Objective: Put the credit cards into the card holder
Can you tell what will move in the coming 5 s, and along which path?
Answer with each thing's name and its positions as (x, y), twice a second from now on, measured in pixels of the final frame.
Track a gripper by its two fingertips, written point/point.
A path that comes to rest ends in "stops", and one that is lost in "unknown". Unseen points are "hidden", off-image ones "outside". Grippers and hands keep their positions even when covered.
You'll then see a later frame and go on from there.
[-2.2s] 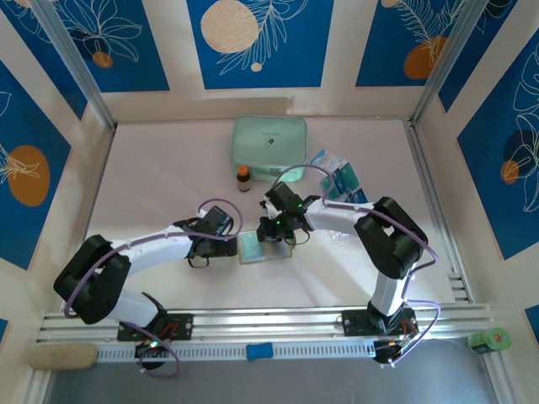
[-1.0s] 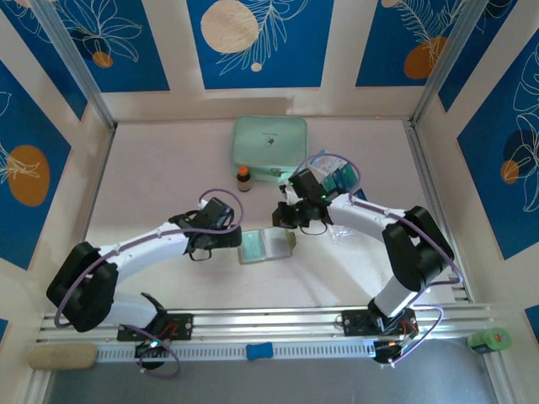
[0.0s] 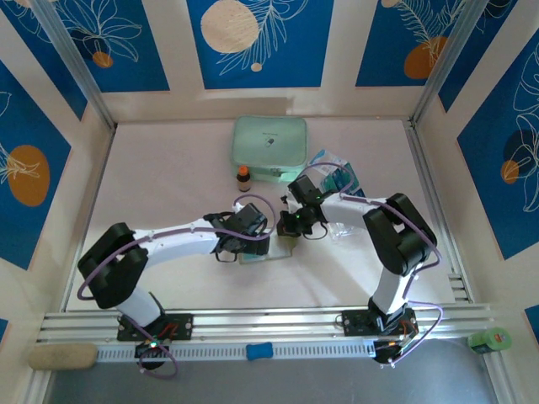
robot's left gripper: (232, 240)/(261, 244) (235, 240)/(264, 244) (239, 238)/(268, 242) (238, 242)/(266, 246) (238, 244)/(265, 248) (238, 244)/(265, 248) (238, 243)/(265, 247) (237, 244)/(263, 248) (236, 244)/(262, 248) (230, 241)/(258, 245) (220, 231)/(251, 233)
robot's right gripper: (280, 234)/(280, 234) (276, 236)/(276, 236) (275, 235)/(275, 235) (275, 235)/(275, 235) (277, 229)/(280, 230) (274, 233)/(279, 234) (269, 233)/(274, 235) (275, 237)/(282, 239) (272, 244)/(279, 246) (268, 241)/(274, 244) (254, 236)/(263, 240)

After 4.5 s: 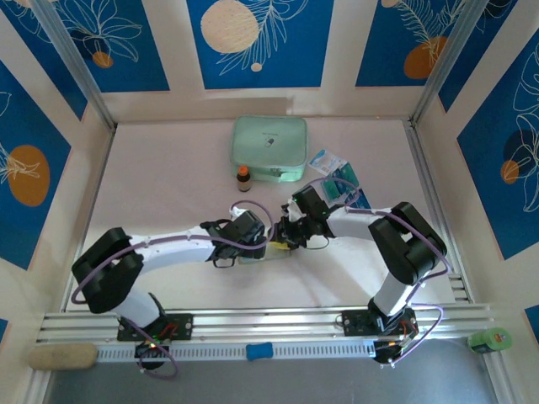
blue credit card: (341, 181) (341, 181) (341, 181) (341, 181) (341, 181) (351, 202) (354, 209) stops
robot's left gripper: (231, 241)/(259, 246) (221, 231)/(251, 233) (208, 234)/(238, 234) (206, 235)/(236, 235) (205, 237)/(236, 237) (209, 240)/(239, 240) (214, 240)/(244, 240) stops
robot's right gripper: (268, 241)/(274, 244) (254, 236)/(263, 240) (241, 235)/(251, 239) (239, 239)/(248, 242) (245, 225)/(253, 229) (277, 208)/(285, 212) (338, 187)/(348, 188) (354, 195)/(363, 195) (354, 202)/(360, 202) (355, 203)/(356, 203) (347, 205)/(347, 205)

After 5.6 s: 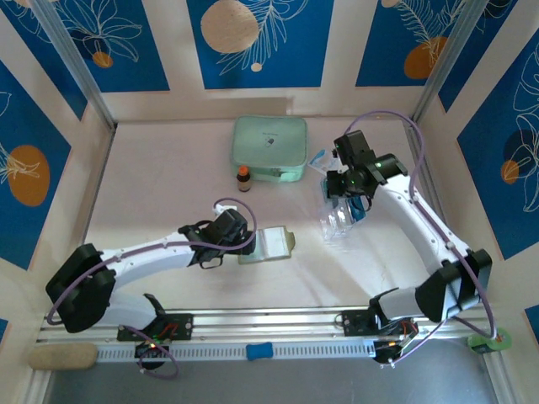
blue credit card: (351, 206) (282, 226) (275, 232) (274, 232) (273, 234) (269, 236) (265, 238) (264, 239) (269, 230) (266, 236) (265, 237)
robot's right gripper: (338, 188)/(338, 188) (290, 221)/(290, 221) (282, 228)/(282, 228) (280, 228)/(281, 228) (279, 229)/(280, 229) (274, 231)/(274, 231) (272, 233)/(272, 233) (270, 234)/(271, 234) (275, 226)/(276, 226) (273, 231)/(273, 231) (271, 233)/(271, 233)

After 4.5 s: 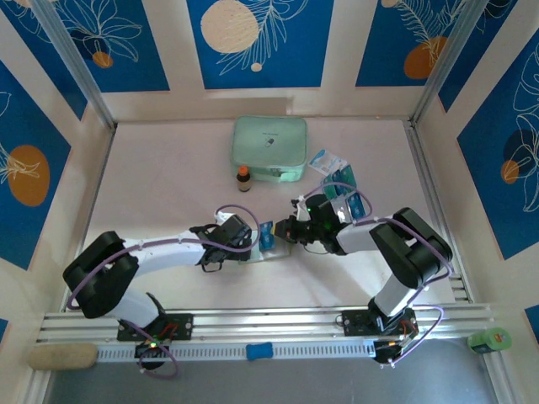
blue credit card: (266, 236) (265, 237) (265, 241) (266, 243) (264, 243) (261, 244) (258, 244) (257, 244) (254, 245) (249, 248) (249, 248)
robot's left gripper: (213, 245)/(242, 247) (213, 245)/(242, 247) (213, 245)/(242, 247) (212, 245)/(242, 247) (213, 245)/(242, 247) (213, 245)/(242, 247) (211, 243)/(240, 245) (198, 243)/(228, 242) (198, 247)/(227, 247) stops
robot's right gripper: (273, 231)/(273, 231) (271, 233)/(271, 233) (272, 236)/(272, 236) (274, 238)/(274, 238) (273, 239)/(273, 239) (269, 240)/(269, 240) (262, 240)/(268, 241) (264, 235)/(265, 235) (261, 239)/(262, 239) (254, 242)/(255, 242) (260, 239)/(260, 239)

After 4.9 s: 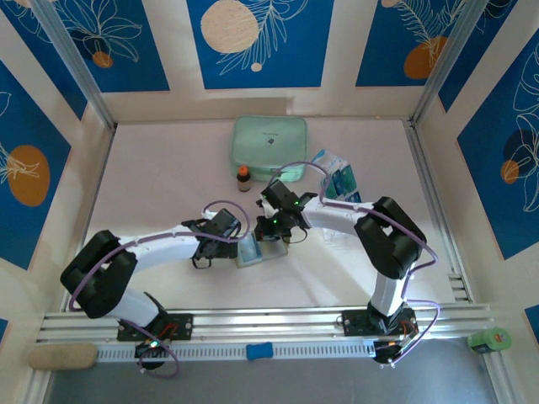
robot's left gripper: (198, 246)/(228, 247) (198, 246)/(228, 247) (199, 246)/(228, 247) (198, 245)/(227, 246) (191, 238)/(222, 237) (197, 235)/(227, 233) (209, 233)/(237, 232) (214, 233)/(242, 230) (218, 235)/(245, 232) stops
robot's right gripper: (259, 238)/(259, 238) (260, 242)/(260, 242) (256, 244)/(256, 244) (257, 243)/(257, 243) (269, 244)/(269, 244) (272, 232)/(272, 232) (277, 244)/(277, 243) (279, 245)/(279, 245) (277, 230)/(277, 230) (275, 234)/(276, 234) (275, 240)/(275, 240)

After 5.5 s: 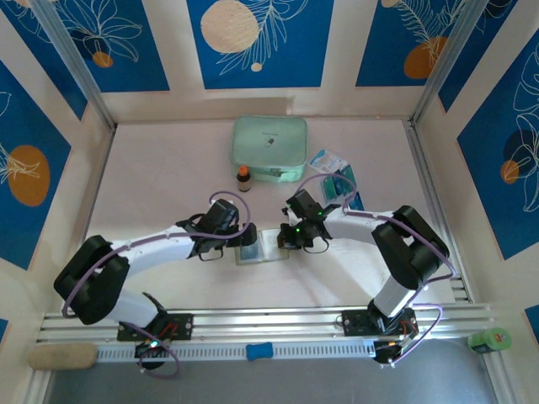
blue credit card: (249, 247) (249, 247) (252, 245) (255, 243) (257, 242) (258, 242) (259, 242) (264, 242) hidden hidden hidden
robot's left gripper: (224, 236)/(251, 234) (232, 236)/(259, 233) (234, 236)/(260, 233) (237, 235)/(264, 232) (250, 225)/(273, 220) (253, 227)/(275, 221) (253, 226)/(274, 221) (255, 225)/(276, 220) (270, 232)/(293, 228) (270, 236)/(291, 232) (263, 215)/(285, 211)
robot's right gripper: (282, 245)/(282, 245) (281, 245)/(282, 245) (281, 245)/(282, 245) (281, 245)/(281, 245) (281, 245)/(281, 245) (282, 241)/(282, 241) (291, 230)/(298, 231) (293, 235)/(293, 235) (291, 227)/(299, 230) (305, 214)/(312, 218) (304, 225)/(311, 228)

